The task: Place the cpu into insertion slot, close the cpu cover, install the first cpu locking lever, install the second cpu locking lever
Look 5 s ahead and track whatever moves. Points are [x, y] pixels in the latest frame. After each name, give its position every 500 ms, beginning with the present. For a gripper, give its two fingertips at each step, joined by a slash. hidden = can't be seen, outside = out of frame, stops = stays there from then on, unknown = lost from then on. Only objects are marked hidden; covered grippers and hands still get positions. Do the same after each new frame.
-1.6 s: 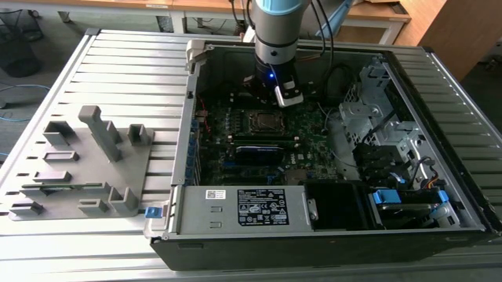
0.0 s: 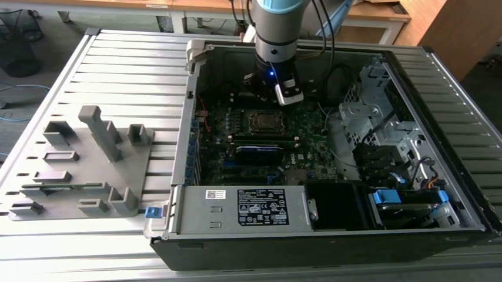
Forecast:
gripper: [270, 106]/[270, 106] [270, 104]/[270, 104] [271, 106]/[270, 106] [271, 111]/[271, 111] [271, 112]/[271, 112] [271, 112]/[271, 112] [270, 113]/[270, 113] [270, 114]/[270, 114] [270, 117]/[270, 117] stops

